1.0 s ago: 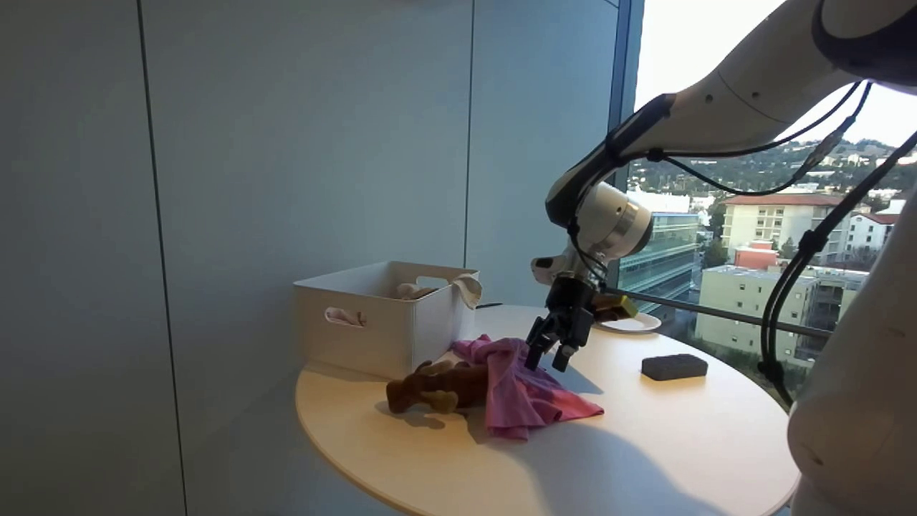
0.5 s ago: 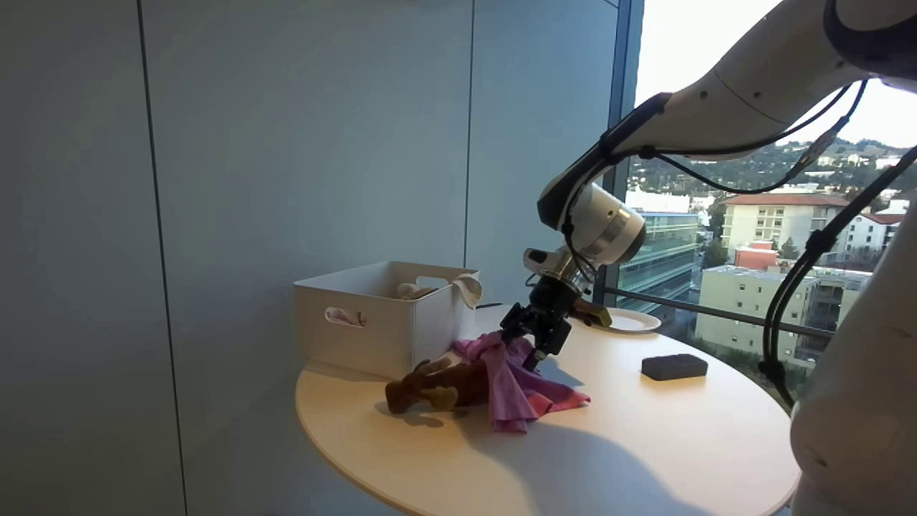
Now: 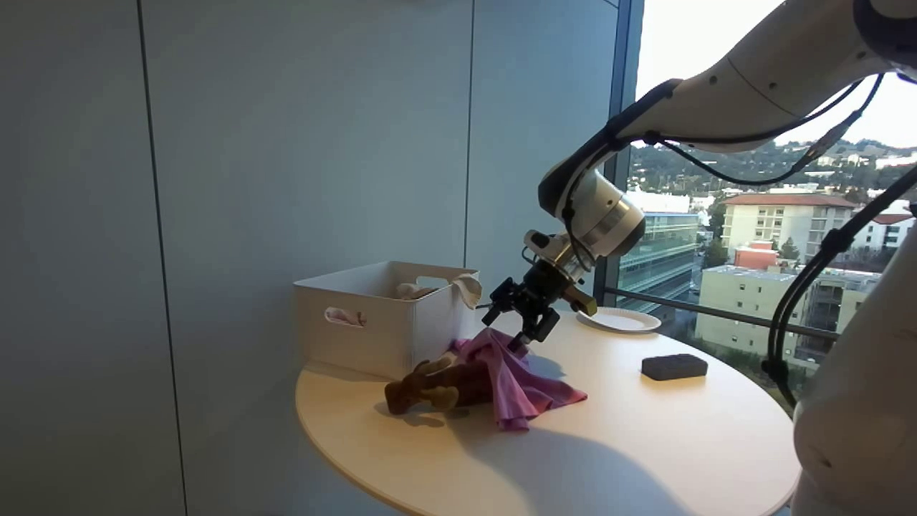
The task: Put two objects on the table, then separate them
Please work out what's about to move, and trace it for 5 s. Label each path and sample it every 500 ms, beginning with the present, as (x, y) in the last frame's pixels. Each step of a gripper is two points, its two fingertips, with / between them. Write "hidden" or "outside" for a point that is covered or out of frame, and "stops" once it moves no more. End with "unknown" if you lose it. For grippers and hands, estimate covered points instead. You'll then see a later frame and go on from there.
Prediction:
pink cloth: (514, 377) (514, 378) (508, 367) (500, 360) (492, 363) (490, 364) (490, 364) (490, 363) (496, 350) (515, 333) (527, 328)
gripper: (485, 326)/(510, 351) (482, 340)/(506, 368) (484, 356)/(494, 368) (481, 306)/(484, 312) (501, 268)/(504, 274) (516, 337)/(531, 357) (500, 351)/(524, 374) (501, 363)/(511, 372) (502, 331)/(503, 333) (523, 295)/(524, 297) (535, 324)/(538, 335)

